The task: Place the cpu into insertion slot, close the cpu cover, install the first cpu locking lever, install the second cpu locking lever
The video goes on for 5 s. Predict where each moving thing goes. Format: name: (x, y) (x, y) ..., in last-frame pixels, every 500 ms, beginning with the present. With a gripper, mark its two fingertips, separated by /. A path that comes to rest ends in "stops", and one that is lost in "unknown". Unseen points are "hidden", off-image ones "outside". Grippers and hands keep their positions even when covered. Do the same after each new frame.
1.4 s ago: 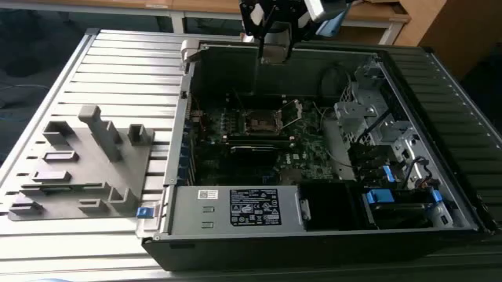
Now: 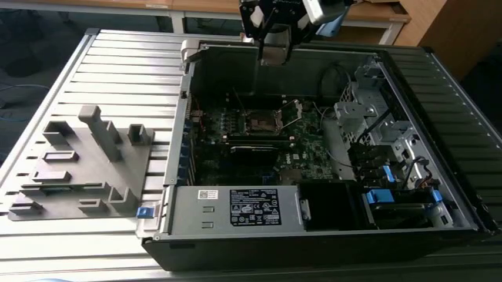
square CPU chip: (274, 56) (274, 57) (273, 58) (273, 59) (273, 60) (273, 61) (272, 62) (272, 63) stops

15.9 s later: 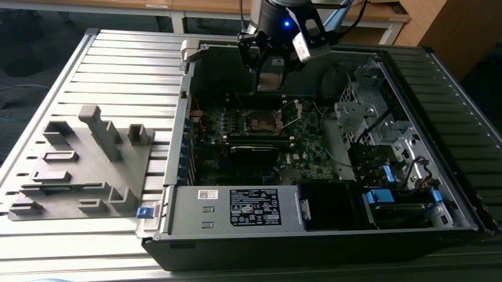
square CPU chip: (269, 81) (269, 83) (268, 84) (268, 87) (268, 89) (267, 91) (267, 93) (267, 95) (267, 98) (266, 100) (266, 102)
gripper: (280, 83)/(259, 83) (280, 83)/(259, 83) (279, 85)/(259, 84) (279, 87)/(259, 87) (278, 90)/(259, 89) (278, 91)/(258, 91) (278, 93)/(258, 93) (277, 96)/(258, 95) (277, 98)/(258, 98) stops

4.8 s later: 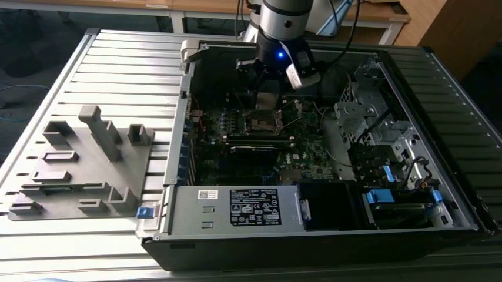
gripper: (276, 101)/(258, 100) (277, 103)/(258, 103) (276, 106)/(257, 105) (276, 107)/(257, 107) stops

